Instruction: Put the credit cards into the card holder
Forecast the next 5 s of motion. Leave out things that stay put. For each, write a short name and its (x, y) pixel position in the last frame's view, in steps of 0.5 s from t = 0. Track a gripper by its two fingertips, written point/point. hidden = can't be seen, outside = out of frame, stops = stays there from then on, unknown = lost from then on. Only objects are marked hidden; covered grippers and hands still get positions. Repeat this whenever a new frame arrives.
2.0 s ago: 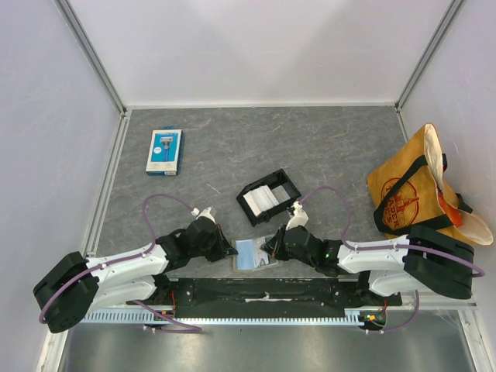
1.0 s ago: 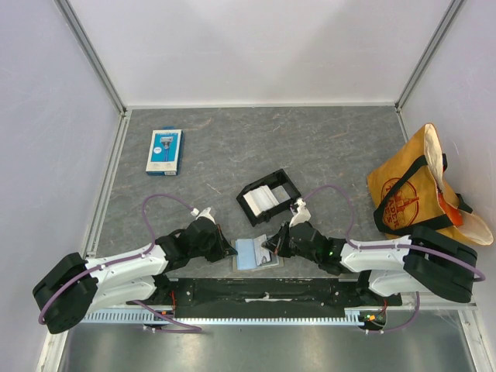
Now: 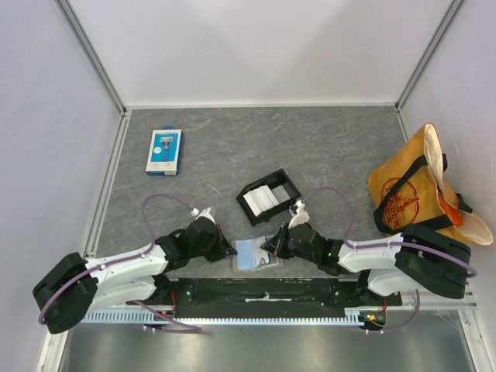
silver credit card: (263, 252) (264, 252) (264, 253) (262, 253) (258, 253) (256, 253) (249, 254) stops
robot's right gripper: (262, 246)/(262, 246) (264, 246)/(264, 246) (263, 248)/(263, 248) (260, 247)/(260, 247) (255, 249)/(255, 249) (257, 246)/(267, 247) (251, 251)/(254, 251) (248, 246)/(257, 244) (259, 183)/(276, 181) (259, 195)/(276, 191) (258, 197)/(274, 194)

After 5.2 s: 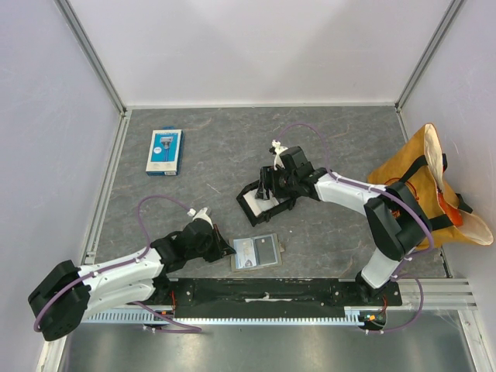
silver credit card: (270, 195) (270, 195) (270, 195) (271, 194) (274, 189) (298, 201) (310, 235) (307, 235) (298, 234) (268, 236) (250, 238)
robot's right gripper: (257, 196)/(272, 194) (261, 194)/(271, 193) (265, 193)/(269, 192) (268, 191)/(268, 191) (275, 184)/(275, 184) (304, 193)/(304, 193) (309, 230)/(309, 230) (306, 233)/(306, 233) (300, 227)/(300, 227) (257, 239)/(257, 239) (249, 238)/(249, 238)

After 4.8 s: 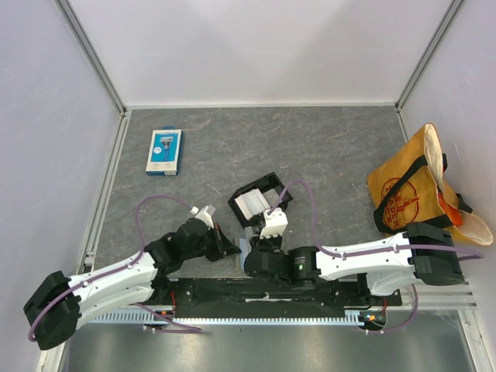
silver credit card: (250, 238) hidden hidden hidden hidden hidden hidden hidden (270, 246) (266, 248) (262, 251)
robot's left gripper: (240, 250)/(240, 250) (239, 252)/(239, 252) (238, 253)/(238, 253) (237, 253)/(237, 253) (237, 252)/(237, 252) (237, 251)/(237, 251) (237, 252)/(237, 252) (236, 251)/(236, 251) (232, 257)/(232, 257) stops
robot's right gripper: (251, 238)/(251, 238) (245, 240)/(245, 240) (242, 241)/(242, 241) (241, 245)/(241, 245) (247, 244)/(247, 244) (242, 242)/(242, 242) (241, 243)/(241, 243) (252, 242)/(252, 242) (274, 244)/(274, 244) (257, 247)/(257, 247) (261, 249)/(261, 249)

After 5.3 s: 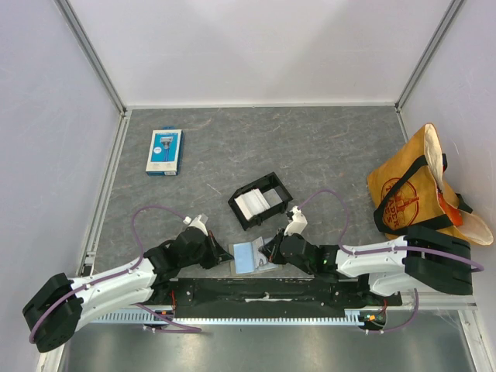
silver credit card: (261, 252) (262, 252) (262, 253) (261, 253) (260, 254) (258, 254) (256, 253) (255, 254) (252, 255) (247, 255) (243, 255)
robot's right gripper: (260, 249)/(260, 249) (261, 248)/(261, 248) (261, 250)/(261, 250) (261, 249)/(261, 249) (259, 251)/(259, 251) (257, 251)/(257, 251) (256, 249)/(256, 249) (251, 250)/(251, 250) (253, 249)/(263, 249) (245, 255)/(250, 254) (246, 241)/(258, 238)

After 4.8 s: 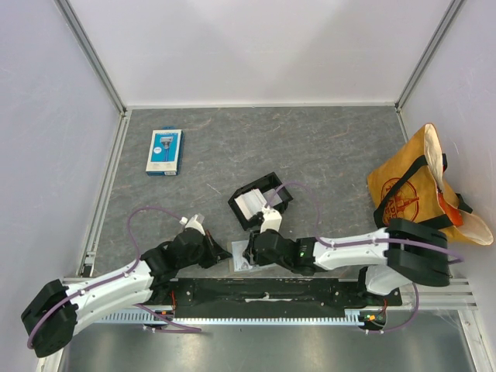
black card tray: (260, 201) (260, 201) (260, 201) (260, 201) (260, 201) (260, 201) (259, 202) (257, 203) (253, 204) (249, 207) (247, 208)
robot's right gripper: (244, 253)/(253, 251) (254, 193)/(272, 191) (253, 197)/(270, 194) (250, 201)/(265, 198) (251, 198)/(263, 196) (256, 194)/(262, 194) (258, 194)/(260, 193) (262, 191)/(262, 191) (263, 194)/(263, 194) (257, 198)/(257, 198) (253, 194)/(253, 194)

